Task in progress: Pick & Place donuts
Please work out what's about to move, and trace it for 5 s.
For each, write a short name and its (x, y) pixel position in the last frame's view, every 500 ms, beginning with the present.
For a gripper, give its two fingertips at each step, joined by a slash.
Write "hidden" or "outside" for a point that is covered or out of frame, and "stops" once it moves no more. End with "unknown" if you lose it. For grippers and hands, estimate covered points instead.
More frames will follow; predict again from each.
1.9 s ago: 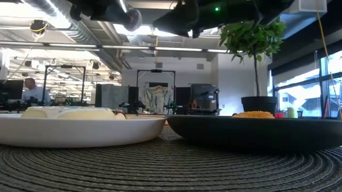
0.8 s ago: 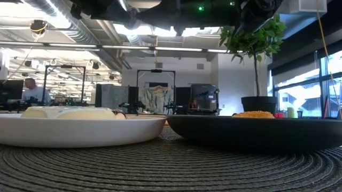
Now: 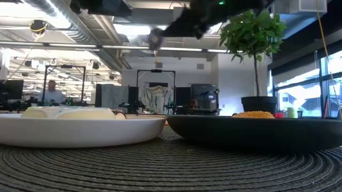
purple sprinkled donut: (156, 39) (200, 44) (208, 105) (208, 108) (207, 109) (206, 108) (206, 108) (205, 108) (206, 108) (208, 114) (210, 116)
robot's right gripper: (162, 34)/(162, 34) (207, 35)/(207, 35) (214, 91)/(214, 91) (213, 95)/(213, 96) (214, 95)/(213, 97) (211, 92)/(210, 93) (212, 94)/(211, 96) (213, 95)/(212, 97) (213, 95)/(212, 97) (215, 105)/(214, 106) (218, 103)/(217, 105)

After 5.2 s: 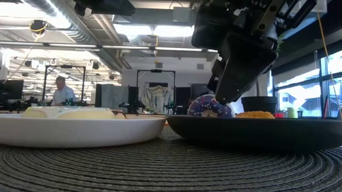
mint green iced donut: hidden hidden hidden hidden hidden hidden hidden hidden hidden (208, 34) (183, 39)
robot's left gripper: (132, 13)/(135, 11) (132, 13)/(135, 11) (132, 13)/(135, 11) (136, 15)/(138, 13) (135, 18)/(137, 16) (139, 21)/(141, 19) (141, 23)/(143, 20) (142, 22)/(144, 20) (144, 24)/(146, 21) (155, 29)/(157, 26) (156, 28)/(160, 22)
robot's right gripper: (220, 103)/(218, 106) (217, 101)/(211, 110) (220, 115)/(216, 119) (221, 111)/(218, 114) (274, 77)/(275, 78) (328, 81)/(327, 81) outside outside (300, 73)/(300, 73) (202, 25)/(202, 25) (185, 39)/(186, 39)

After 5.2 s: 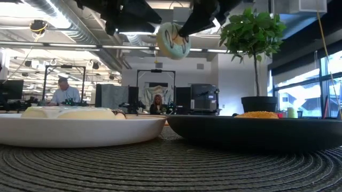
mint green iced donut: (173, 41) (169, 38) (168, 37) (170, 32) (135, 56) (128, 68) (131, 84) (127, 99) (132, 102) (134, 102) (128, 105)
robot's left gripper: (155, 30)/(161, 22) (154, 31)/(159, 25) (155, 30)/(157, 27) (157, 25)/(157, 25) (128, 40)/(128, 40) (120, 53)/(120, 53) (125, 66)/(126, 65) (121, 81)/(123, 79) (127, 85)/(130, 80) (124, 86)/(133, 73) (110, 89)/(118, 80)
robot's right gripper: (180, 35)/(181, 35) (176, 31)/(177, 31) (174, 29)/(175, 29) (180, 26)/(181, 28) (204, 17)/(206, 21) (203, 27)/(204, 28) (203, 29)/(204, 30) (204, 31)/(205, 31) (206, 33)/(207, 33) (206, 33)/(208, 33) (203, 33)/(204, 33)

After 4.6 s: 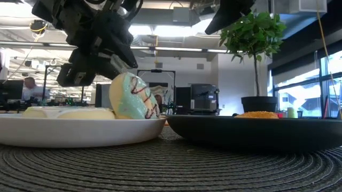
mint green iced donut: (134, 101) (127, 106) stops
robot's left gripper: (127, 82)/(136, 68) (107, 93)/(114, 87) (129, 81)/(135, 79) stops
robot's right gripper: (206, 33)/(208, 33) (198, 36)/(201, 36) (172, 78)/(176, 78) (168, 113)/(173, 113) (165, 113)/(169, 114) (164, 113)/(169, 114) (163, 112)/(170, 114) (164, 113)/(169, 114) (163, 112)/(169, 114) (164, 112)/(170, 113) (163, 119)/(168, 120)

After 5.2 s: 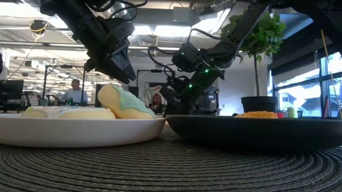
chocolate topped donut: hidden hidden hidden (186, 96) (213, 78) (231, 82) (236, 99) (235, 103) (237, 105) stops
robot's right gripper: (162, 122)/(168, 122) (162, 119)/(165, 119) (164, 118)/(165, 118) (179, 93)/(180, 93) (210, 80)/(210, 81) (232, 75)/(231, 76) (231, 100)/(231, 100) (229, 100)/(228, 100) (232, 103)/(230, 101) (233, 103)/(230, 100) (236, 89)/(232, 88)

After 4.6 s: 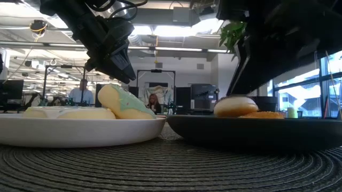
pink iced donut: hidden hidden hidden hidden hidden hidden hidden hidden (116, 78) (83, 61) (60, 74)
robot's left gripper: (129, 82)/(134, 79) (128, 79)/(133, 77) (124, 84)/(129, 82) (118, 91)/(123, 91) (105, 102)/(112, 102) (98, 117)/(105, 118) (100, 117)/(106, 118) (104, 115)/(106, 115) (114, 84)/(114, 84) (85, 62)/(84, 61) (72, 71)/(70, 70)
robot's right gripper: (233, 100)/(230, 98) (244, 82)/(240, 82) (238, 49)/(235, 50) (231, 53)/(230, 53) (235, 57)/(234, 57) stops

